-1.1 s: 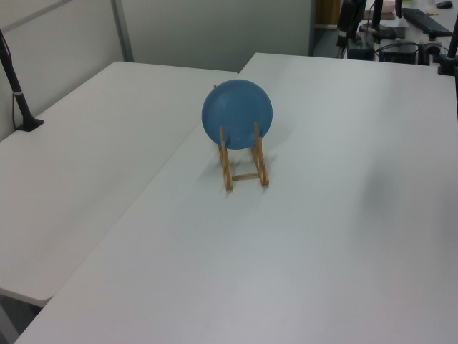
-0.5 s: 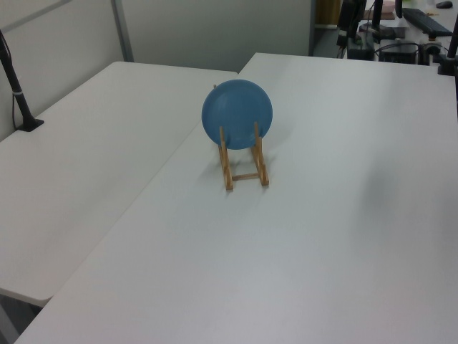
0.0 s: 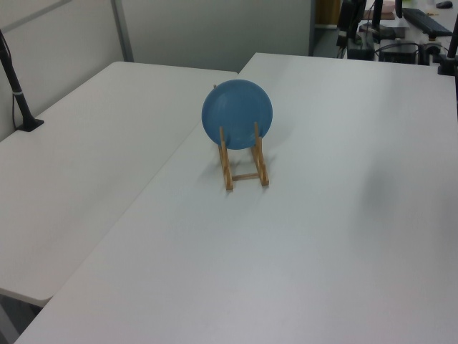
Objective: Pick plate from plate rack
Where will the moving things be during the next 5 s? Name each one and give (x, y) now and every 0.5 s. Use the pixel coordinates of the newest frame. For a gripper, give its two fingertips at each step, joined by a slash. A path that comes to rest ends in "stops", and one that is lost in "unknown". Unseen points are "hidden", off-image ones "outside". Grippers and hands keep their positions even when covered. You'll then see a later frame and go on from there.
blue plate: (237, 115) (237, 115) (237, 115) (237, 115) (237, 115) (237, 115) (237, 115) (231, 109) (242, 77) (313, 74) (346, 102)
gripper: (350, 38)/(340, 46) (350, 38)/(340, 45) (349, 38)/(340, 45) (340, 43)/(337, 53) (289, 42)/(284, 57) (257, 64)/(250, 82) (250, 83)/(246, 92) (248, 85)/(247, 87) (262, 52)/(261, 53) (320, 47)/(319, 48) (350, 77)/(351, 78)

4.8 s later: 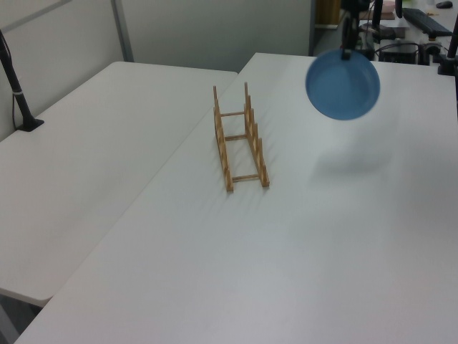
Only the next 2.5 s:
blue plate: (343, 85) (349, 125) (346, 140) (344, 143) stops
gripper: (343, 59)/(343, 60) (350, 106)/(350, 106) (348, 122)/(348, 123) (343, 96)/(342, 101) (354, 40)/(341, 43) (368, 34)/(349, 40)

